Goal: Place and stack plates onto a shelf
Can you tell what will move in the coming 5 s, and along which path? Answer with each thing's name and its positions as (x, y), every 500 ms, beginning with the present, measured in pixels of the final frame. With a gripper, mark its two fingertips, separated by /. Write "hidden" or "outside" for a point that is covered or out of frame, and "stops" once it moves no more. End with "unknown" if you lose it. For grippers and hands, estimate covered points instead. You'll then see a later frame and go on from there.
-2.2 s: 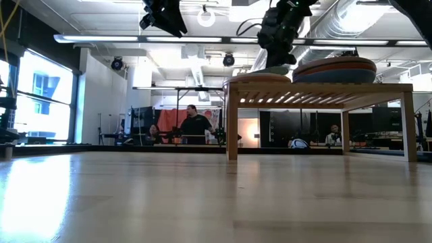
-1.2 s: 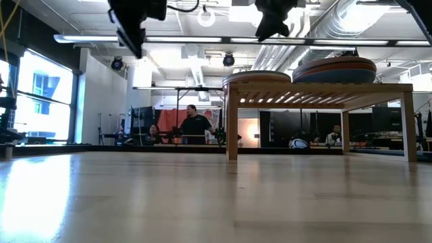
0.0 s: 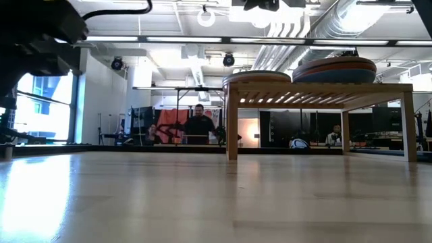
cream plate: hidden hidden hidden hidden (7, 144) (93, 91) (186, 65) (199, 47) (201, 44) (201, 46) (204, 47)
robot's left gripper: outside outside outside outside outside (92, 107)/(92, 107) (155, 73)/(155, 73) (171, 52)/(171, 52) (176, 48)/(176, 48) stops
robot's right gripper: (244, 2)/(246, 9) outside/(245, 3) outside/(245, 4) outside/(245, 6) (243, 1)/(245, 8) (246, 14)/(248, 20) (249, 27)/(252, 30) (239, 21)/(243, 25) (232, 21)/(236, 25) (229, 31)/(233, 34) (232, 34)/(232, 34)

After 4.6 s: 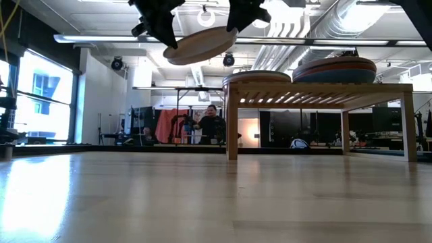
cream plate: (200, 46) (205, 48) (210, 48) (215, 47) (221, 49) (235, 58) (249, 68) (255, 73) stops
robot's left gripper: (176, 48)/(176, 48) (178, 47)/(178, 47) (183, 51)/(186, 49) (189, 46)/(194, 42) (192, 41)/(197, 37) (190, 42)/(195, 39) (189, 43)/(194, 40) (188, 44)/(192, 41) (187, 45)/(192, 42) (172, 37)/(176, 33) (153, 32)/(156, 26)
robot's right gripper: (229, 31)/(233, 35) (232, 34)/(233, 35) (233, 35)/(233, 35) (242, 40)/(242, 40) (247, 46)/(247, 46) (257, 54)/(257, 54) (268, 63)/(268, 63) (268, 68)/(268, 68) (267, 65)/(271, 67) (263, 48)/(266, 51) (250, 40)/(254, 44)

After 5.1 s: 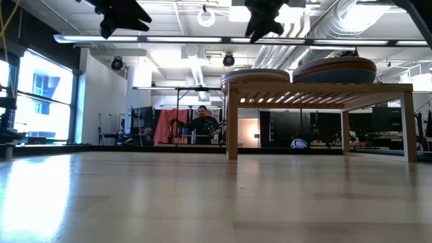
robot's left gripper: (151, 30)/(154, 24) (124, 29)/(121, 20) (109, 47)/(104, 39) (110, 57)/(105, 50) (111, 67)/(107, 59) stops
robot's right gripper: (248, 38)/(251, 42) (231, 23)/(235, 29) (223, 13)/(228, 20) (221, 8)/(225, 16) outside/(232, 6) outside outside (321, 26)/(318, 35) (335, 12)/(328, 23) (346, 11)/(336, 22) (344, 32)/(335, 42)

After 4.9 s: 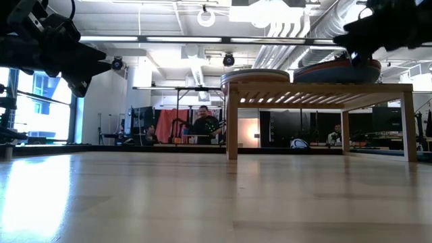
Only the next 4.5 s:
robot's right gripper: (344, 27)/(335, 37) (349, 38)/(339, 48) (358, 41)/(347, 50) (354, 50)/(345, 57) stops

